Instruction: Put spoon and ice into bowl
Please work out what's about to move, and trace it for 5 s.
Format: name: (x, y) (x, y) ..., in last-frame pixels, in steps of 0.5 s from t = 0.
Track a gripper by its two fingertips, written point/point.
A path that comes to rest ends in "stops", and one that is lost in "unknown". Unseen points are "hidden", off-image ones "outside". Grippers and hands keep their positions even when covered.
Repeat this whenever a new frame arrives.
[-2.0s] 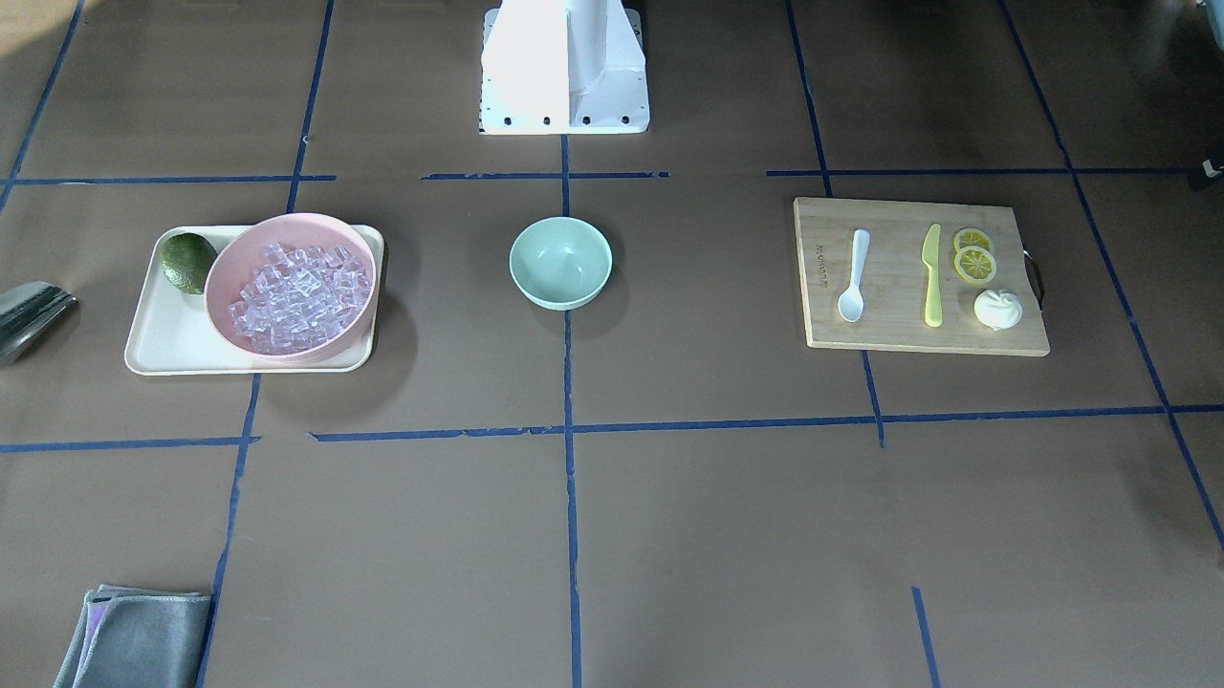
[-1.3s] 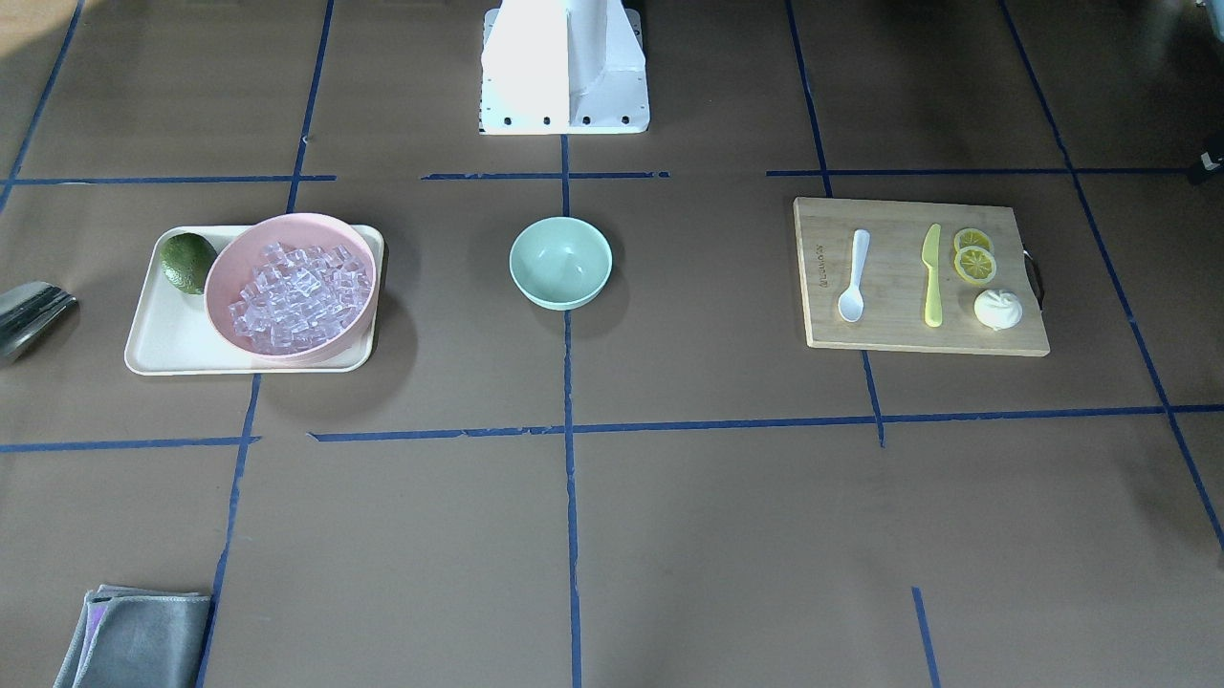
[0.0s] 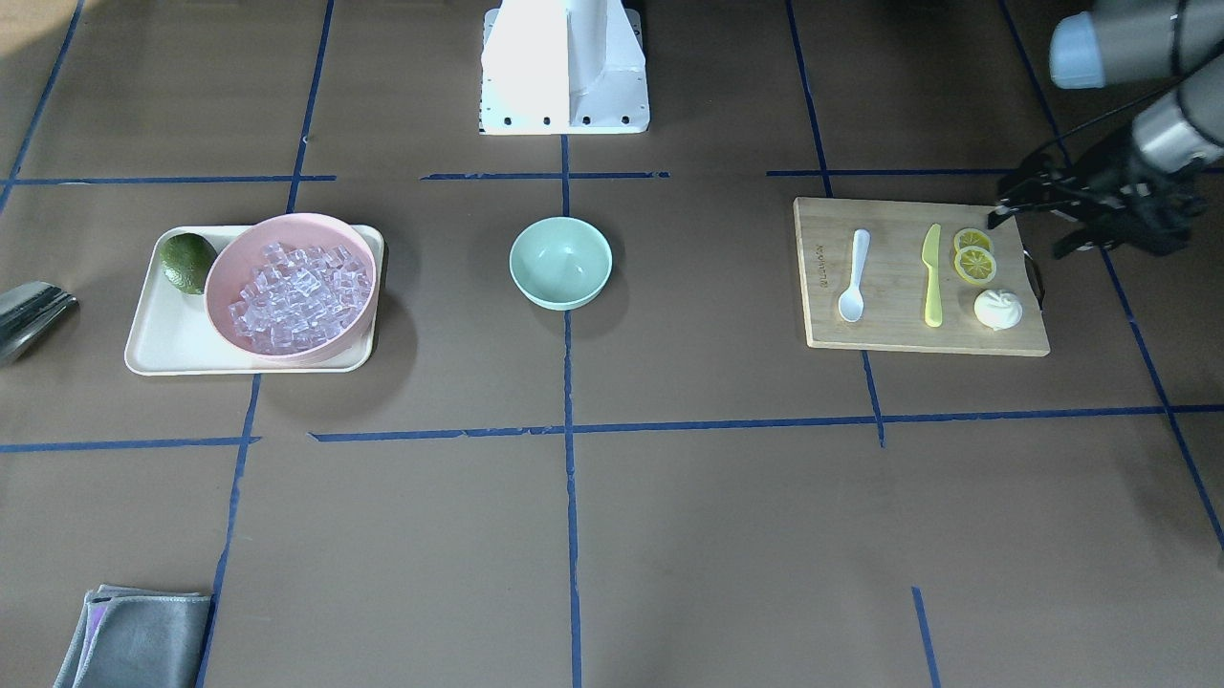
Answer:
white plastic spoon: (853, 279) (853, 279) (853, 279) (853, 279) (853, 279) (850, 279) (839, 277) (826, 275) (703, 249) (640, 241) (583, 235)
robot's left gripper: (1053, 255)/(990, 227) (931, 286)/(869, 257) (906, 284)/(847, 258) (891, 287)/(834, 261) (883, 289)/(835, 267) (872, 287)/(846, 276) (863, 284)/(853, 279) (835, 279)/(825, 275) (713, 253)/(702, 250) (619, 226)/(608, 224) (577, 230)/(566, 229)

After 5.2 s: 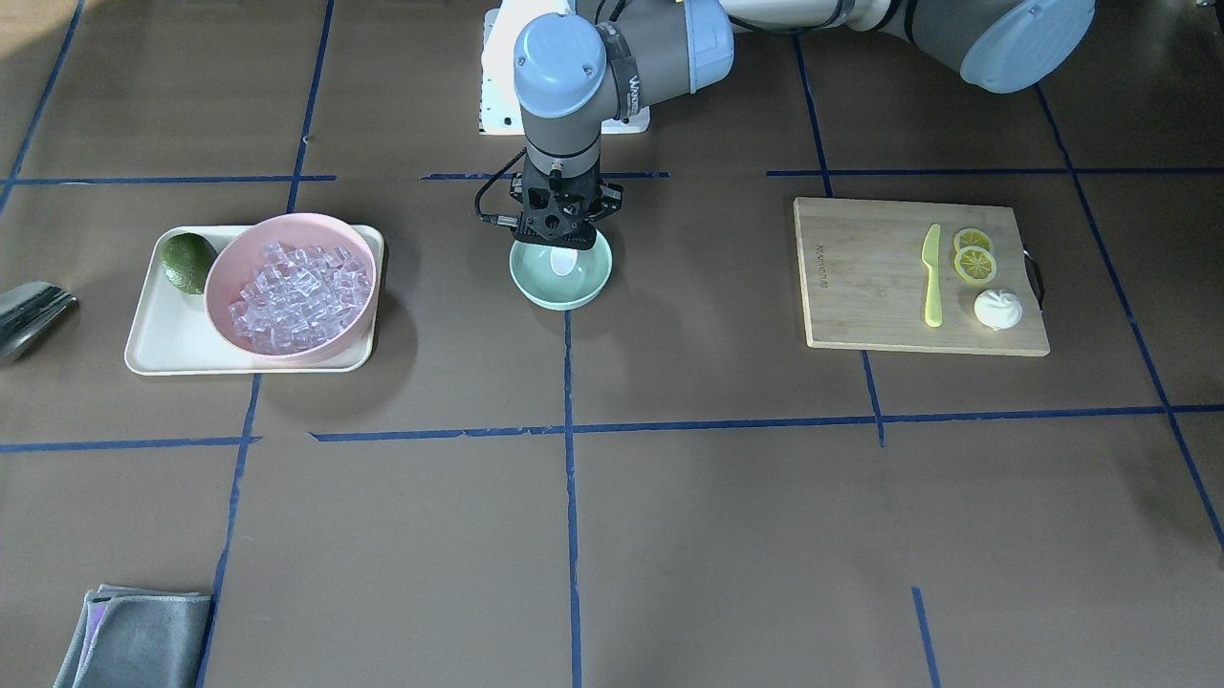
clear ice cube: (306, 285) (306, 285) (306, 285) (306, 285) (306, 285) (306, 285) (306, 285) (306, 285) (306, 285) (351, 267) (423, 239)
robot's left gripper: (576, 229)/(564, 228) (583, 232)/(558, 229) (594, 238)/(547, 232) (689, 258)/(639, 252) (784, 261)/(732, 252) (806, 257)/(750, 249) (807, 257)/(748, 248) (807, 256)/(748, 248) (806, 256)/(748, 247) (807, 255)/(748, 246) (833, 231)/(774, 221)
robot's right gripper: outside outside outside (41, 283)/outside (214, 288)/(148, 294) (302, 278)/(243, 264) (333, 279)/(282, 258) (324, 292)/(280, 274) (322, 290)/(288, 276) (320, 281)/(306, 276) (410, 249)/(396, 245)

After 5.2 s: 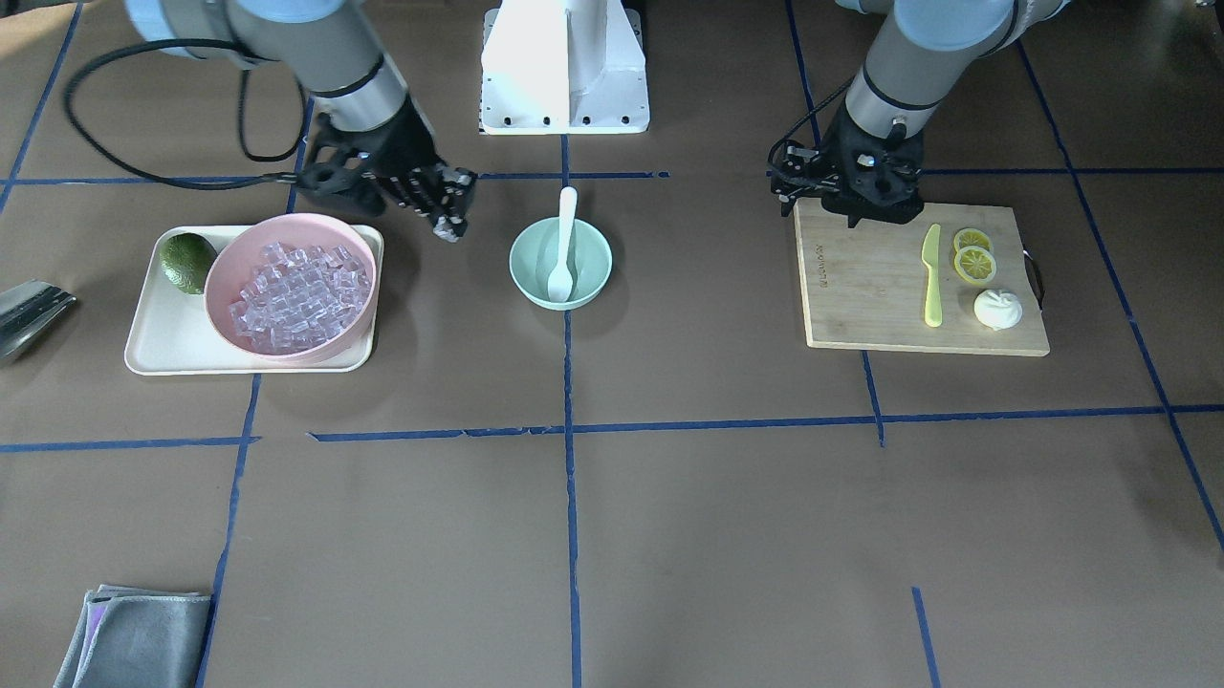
clear ice cube: (447, 229) (535, 236) (558, 258) (573, 281) stops
robot's left gripper: (849, 224)/(788, 214) (873, 215)/(803, 204) (874, 214)/(803, 204) (875, 214)/(804, 204) (944, 216)/(871, 205) (1118, 233)/(1040, 213) outside outside outside outside outside
robot's right gripper: (460, 233)/(445, 230) (554, 238)/(539, 235) (577, 248)/(543, 243) (577, 246)/(515, 238) (409, 263)/(349, 249) (147, 269)/(80, 266) outside outside outside outside outside

